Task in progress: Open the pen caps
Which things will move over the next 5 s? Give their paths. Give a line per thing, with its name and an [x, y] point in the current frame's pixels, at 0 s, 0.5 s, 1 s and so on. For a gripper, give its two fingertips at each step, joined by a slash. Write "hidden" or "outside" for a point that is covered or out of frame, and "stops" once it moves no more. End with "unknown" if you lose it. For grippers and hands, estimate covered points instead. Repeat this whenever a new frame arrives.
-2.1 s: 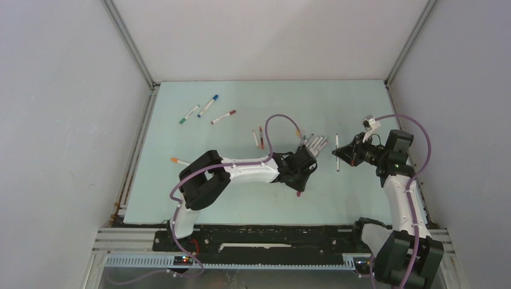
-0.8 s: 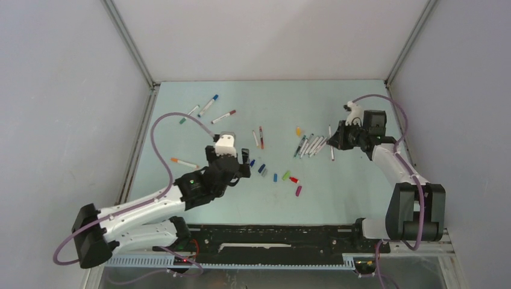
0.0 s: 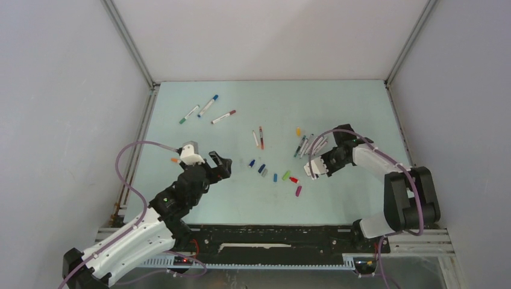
white marker with orange end: [186, 163] [186, 163] [186, 163] hidden [186, 163] [186, 163] [198, 159] [220, 151] [249, 147] [285, 151] [297, 153]
orange cap: [174, 160] [174, 160] [174, 160] hidden hidden [174, 160] [188, 153] [214, 140] [247, 133] [285, 136] [298, 140]
robot's left gripper: [210, 165]/[229, 159] [211, 165]/[230, 159] [210, 164]/[227, 155] [188, 177]/[201, 163] [182, 170]/[192, 159] [185, 170]/[192, 163] [189, 165]/[190, 165] [202, 162]/[202, 161] [253, 150]/[254, 150] [289, 156]/[289, 156] [299, 161]/[299, 162]
robot's right gripper: [325, 164]/[325, 163] [326, 159]/[323, 154] [321, 156]/[324, 146] [324, 152]/[332, 144] [325, 152]/[333, 144] [326, 152]/[333, 144] [327, 151]/[335, 143] [327, 155]/[333, 145] [318, 160]/[322, 146] [317, 154]/[319, 143] [321, 158]/[322, 147]

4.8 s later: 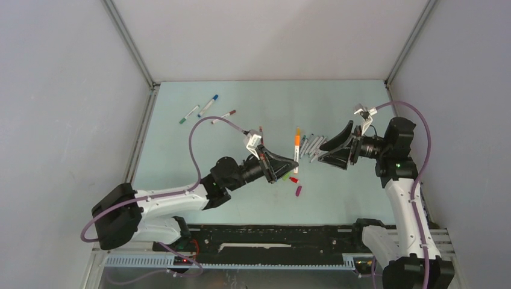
white marker with orange end: [296, 152] [299, 155] [306, 152] [314, 149] [318, 150] [319, 152] [320, 155] [320, 161] stops
orange cap: [297, 140] [300, 141] [307, 137] [315, 133] [319, 135] [320, 136] [319, 140] [319, 146] stops
robot's left gripper: [297, 162]/[297, 162] [299, 162]/[300, 162] [306, 158]/[307, 158] [315, 155]/[315, 156] [319, 157]/[319, 157] [320, 156]/[322, 158] [284, 143]/[298, 156] [291, 144]/[303, 152] [311, 148]/[321, 155] [318, 146]/[325, 151] [322, 147]/[326, 150]
robot's right gripper: [318, 157]/[320, 147] [326, 158]/[326, 147] [322, 155]/[324, 147] [317, 151]/[319, 146] [316, 150]/[317, 147] [315, 150]/[315, 149] [316, 157]/[316, 156] [316, 163]/[316, 163] stops

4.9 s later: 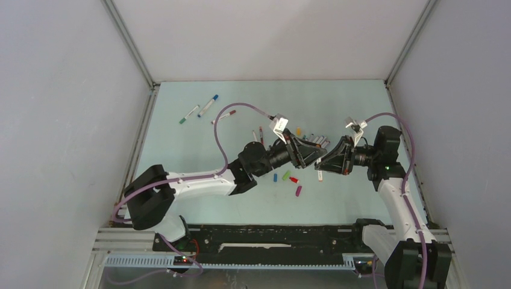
white marker with orange end: [319, 164] [319, 165] [318, 161] [319, 158] [325, 160] [328, 155] [333, 154] [334, 157] [326, 161] stops
orange cap: [319, 149] [319, 151] [317, 147] [312, 148] [274, 123] [290, 159] hidden hidden hidden hidden [300, 196]
robot's left gripper: [322, 147]/[326, 150] [324, 149]/[325, 150] [322, 141]/[322, 141] [318, 136]/[318, 136] [265, 117]/[265, 117] [281, 144]/[281, 144] [307, 189]/[307, 189] [307, 193]/[307, 193] [301, 191]/[305, 195] [297, 185]/[306, 193] [266, 146]/[286, 155]
robot's right gripper: [315, 165]/[315, 165] [315, 166]/[315, 166] [313, 161]/[313, 160] [315, 155]/[315, 155] [320, 160]/[320, 160] [322, 154]/[323, 154] [334, 150]/[334, 150] [334, 157]/[334, 157] [329, 154]/[333, 157] [326, 152]/[330, 154] [328, 146]/[333, 144]

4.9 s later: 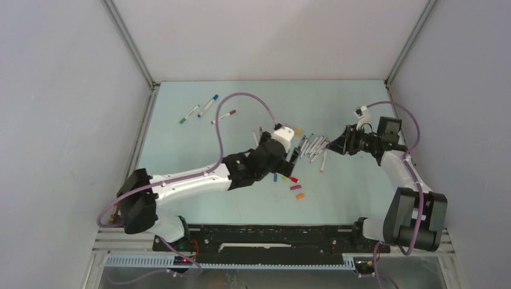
white marker with red-brown end: [223, 117] [223, 117] hidden [223, 117] [223, 117] [223, 117] [224, 121] [229, 132] [230, 139] [230, 142] [257, 140]
red-brown cap: [232, 112] hidden hidden hidden [232, 112] [232, 112] [233, 115] [235, 123] hidden hidden [269, 125]
robot's left gripper: [274, 150]/[293, 161] [225, 126]/[244, 130] [215, 122]/[228, 128] [219, 113]/[227, 116] [214, 116]/[222, 118] [215, 118]/[223, 120] [219, 122]/[221, 122] [229, 129]/[230, 129] [227, 147]/[230, 148] [229, 148]/[229, 148] [249, 145]/[249, 145]

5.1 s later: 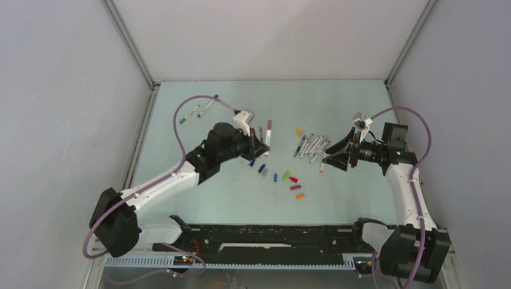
white marker with red-brown end: [268, 139] [311, 148] [322, 150] [323, 152] [323, 155] [322, 160] [321, 161] [317, 162] [309, 170] [325, 152] [338, 157]
red-brown cap: [269, 125] [312, 132] [322, 136] [323, 137] [323, 141] [322, 146] [320, 147] [310, 138] [270, 74] [264, 125] hidden
robot's left gripper: [268, 148]/[268, 148] [312, 157]/[312, 157] [323, 160]/[323, 160] [320, 158]/[327, 163] [301, 129]/[313, 139] [317, 145]/[326, 152] [325, 145]/[328, 148] [317, 140]/[317, 140] [268, 66]/[268, 66] [265, 121]/[265, 121] [265, 158]/[265, 158]
robot's right gripper: [323, 159]/[325, 151] [320, 155]/[322, 148] [318, 150]/[320, 146] [317, 150]/[317, 150] [317, 159]/[317, 158] [316, 161]/[316, 160] [315, 162]/[315, 161] [310, 160]/[309, 160] [303, 171]/[302, 170] [322, 148]/[322, 148] [336, 155]/[337, 156]

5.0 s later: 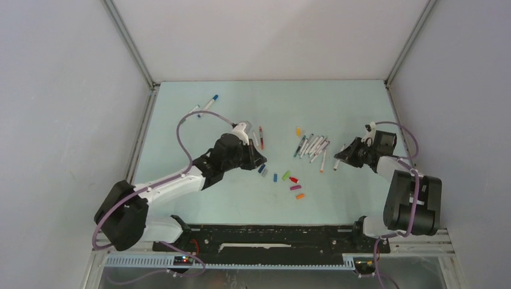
white marker with red-brown end: [339, 157] [339, 159] [332, 159] [329, 160] stops
robot's left gripper: [265, 160]/[265, 160] [306, 188]/[306, 188] [313, 198]/[313, 198] [311, 199]/[314, 201] [309, 195]/[316, 200] [274, 142]/[289, 150] [207, 108]/[228, 112] [200, 105]/[213, 108] [202, 107]/[212, 109] [205, 114]/[209, 115] [209, 121]/[211, 121]
robot's right gripper: [336, 156]/[337, 157] [336, 157]/[338, 158] [336, 157]/[339, 160] [336, 155]/[340, 158] [336, 153]/[340, 156] [335, 146]/[339, 147] [339, 146]/[342, 145] [340, 148]/[344, 147] [343, 149]/[347, 148] stops

